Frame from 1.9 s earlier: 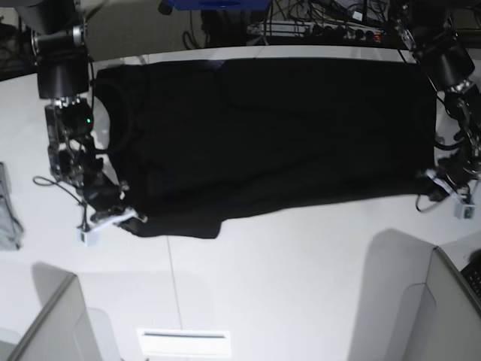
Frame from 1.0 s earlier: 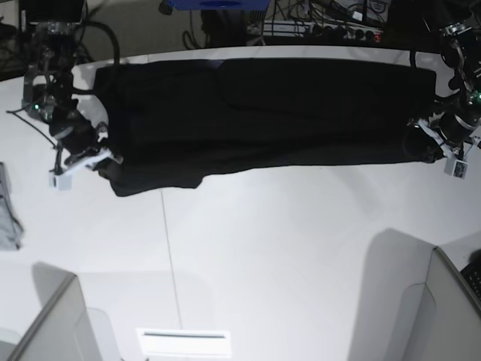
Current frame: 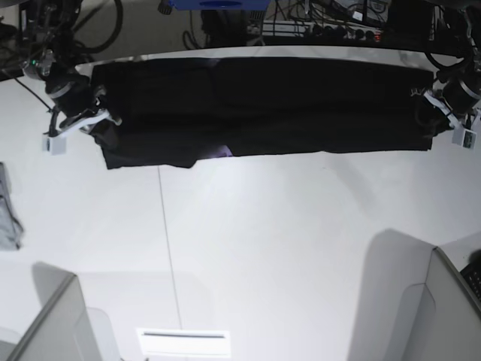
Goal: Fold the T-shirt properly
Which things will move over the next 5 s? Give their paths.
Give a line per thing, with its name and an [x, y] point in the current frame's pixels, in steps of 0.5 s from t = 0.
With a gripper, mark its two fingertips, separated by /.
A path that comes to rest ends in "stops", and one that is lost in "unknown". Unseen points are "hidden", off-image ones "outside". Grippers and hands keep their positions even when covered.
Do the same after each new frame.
black T-shirt: [255, 108] [257, 107] [257, 105] [255, 103] [254, 101] [254, 101] [254, 101] [254, 104] [252, 126] [251, 148] [247, 147]
robot's left gripper: [422, 137]/[421, 136] [421, 133]/[420, 133] [419, 120]/[418, 120] [417, 107]/[416, 107] [419, 105]/[418, 105] [435, 111]/[407, 101] [462, 121]/[455, 120] [428, 101]/[428, 101] [413, 119]/[413, 119] [416, 144]/[416, 144] [455, 163]/[455, 163]
robot's right gripper: [107, 152]/[107, 151] [112, 127]/[111, 127] [110, 122]/[109, 121] [109, 109]/[108, 109] [109, 106]/[108, 106] [106, 107]/[96, 101] [108, 128]/[98, 123] [146, 123]/[145, 123] [140, 133]/[139, 133] [139, 165]/[139, 165] [128, 168]/[127, 168]

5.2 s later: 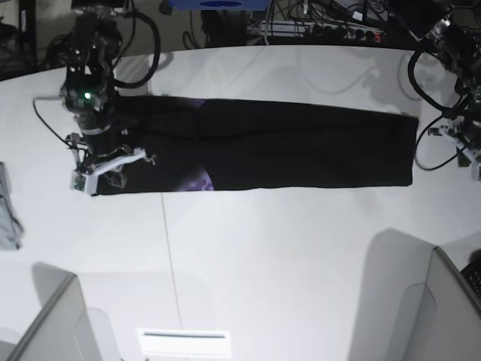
black T-shirt: [246, 146] [246, 146] [246, 146] [246, 146] [246, 146] [248, 144] [245, 144] [239, 144] [228, 144] [219, 144] [214, 144]
robot's left gripper: [460, 167]/[460, 167] outside/[448, 155] [433, 148]/[403, 152] [430, 149]/[399, 152] [412, 152]/[398, 152] [408, 151]/[406, 151] [420, 148]/[418, 148] [400, 152]/[398, 151] [328, 146]/[326, 144] [273, 151]/[271, 149] [248, 148]/[246, 146]
robot's right gripper: [119, 189]/[118, 189] [128, 171]/[127, 171] [130, 162]/[129, 161] [130, 160]/[129, 160] [130, 160]/[130, 160] [130, 160]/[130, 160] [130, 160]/[130, 160] [133, 160]/[133, 160] [122, 156]/[121, 156] [102, 155]/[101, 154] [102, 152]/[102, 151]

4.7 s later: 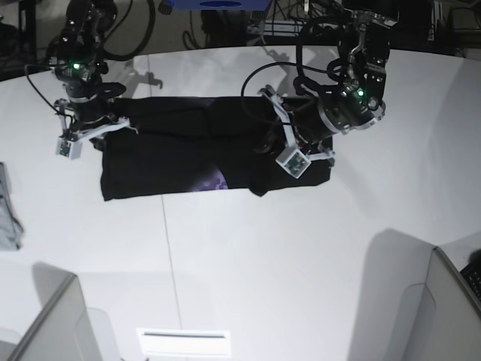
black T-shirt: [215, 144] [213, 144] [211, 144] [209, 144] [209, 144] [208, 144] [204, 144] stops
robot's left gripper: [258, 152]/[256, 150] [241, 154]/[239, 152] [237, 157]/[235, 155] [228, 155]/[225, 153] [227, 154]/[225, 152] [227, 153]/[225, 151] [221, 150]/[219, 148] [217, 147]/[215, 145] [220, 151]/[210, 141] [198, 164]/[177, 141] [247, 195]/[237, 187]
robot's right gripper: [102, 155]/[101, 154] [102, 152]/[102, 151] [102, 152]/[102, 151] [102, 152]/[102, 151] [102, 152]/[102, 152] [102, 152]/[102, 152] [102, 153]/[102, 153] [102, 152]/[101, 152] [102, 152]/[101, 152] [102, 152]/[101, 152] [81, 151]/[81, 150]

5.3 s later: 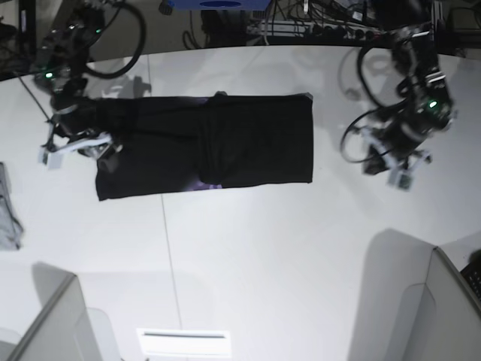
black T-shirt: [203, 144] [203, 144] [203, 144] [203, 144] [202, 145] [202, 145] [198, 146] [194, 146] [190, 147] [199, 150] [215, 152]
robot's left gripper: [360, 174]/[359, 174] [375, 117]/[374, 117] [372, 119]/[372, 119] [355, 122]/[354, 122] [356, 122]/[356, 122] [357, 122]/[357, 122] [341, 129]/[341, 129] [292, 136]/[292, 136] [289, 137]/[289, 136] [334, 156]/[334, 156] [304, 158]/[304, 158]
robot's right gripper: [106, 172]/[88, 159] [94, 185]/[79, 168] [99, 178]/[81, 164] [122, 164]/[101, 156] [114, 162]/[91, 156] [114, 165]/[92, 158] [134, 165]/[111, 160] [124, 157]/[121, 156] [107, 167]/[104, 166] [136, 170]/[132, 170] [178, 171]/[174, 172]

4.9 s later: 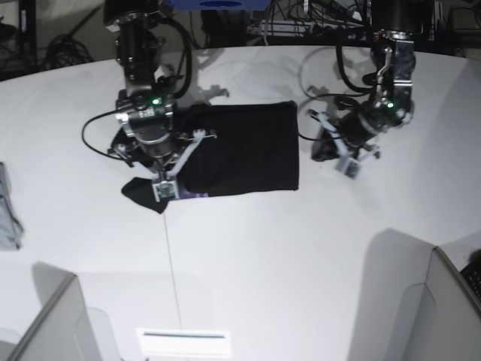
black T-shirt: [214, 152] [224, 152] [233, 153] [241, 152] [246, 152] [245, 152] [245, 153] [247, 150] stops
robot's left gripper: [312, 160]/[312, 159] [294, 151]/[294, 151] [295, 151]/[295, 151] [295, 151]/[295, 151] [296, 151]/[296, 151] [343, 149]/[343, 149] [407, 134]/[406, 134] [406, 130]/[406, 130] [415, 128]/[414, 128] [365, 139]/[365, 139] [322, 148]/[294, 139]
robot's right gripper: [172, 171]/[168, 172] [191, 173]/[187, 174] [216, 166]/[212, 167] [225, 168]/[221, 169] [262, 163]/[258, 164] [256, 161]/[252, 162] [261, 163]/[251, 165] [288, 165]/[257, 169] [285, 171]/[253, 182] [221, 162]/[220, 162] [153, 142]/[152, 142]

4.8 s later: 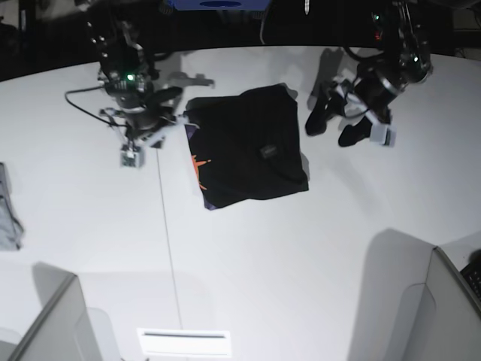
black T-shirt: [247, 147] [245, 147] [243, 147] [261, 144] [252, 123] [251, 120] [249, 127] [248, 131] stops
robot's left gripper: [338, 146]/[310, 135] [300, 158]/[274, 150] [282, 155]/[278, 154] [294, 155]/[290, 153] [274, 143]/[271, 138] [265, 160]/[265, 154] [243, 163]/[245, 158] [243, 163]/[245, 158] [238, 202]/[247, 164] [241, 251]/[235, 212] [293, 188]/[292, 188]
robot's right gripper: [162, 152]/[162, 152] [151, 140]/[151, 140] [151, 140]/[151, 140] [133, 139]/[132, 139] [131, 138]/[131, 138] [103, 112]/[103, 111] [110, 94]/[110, 94] [114, 93]/[114, 93] [114, 94]/[113, 94] [113, 93]/[113, 93] [88, 86]/[88, 86]

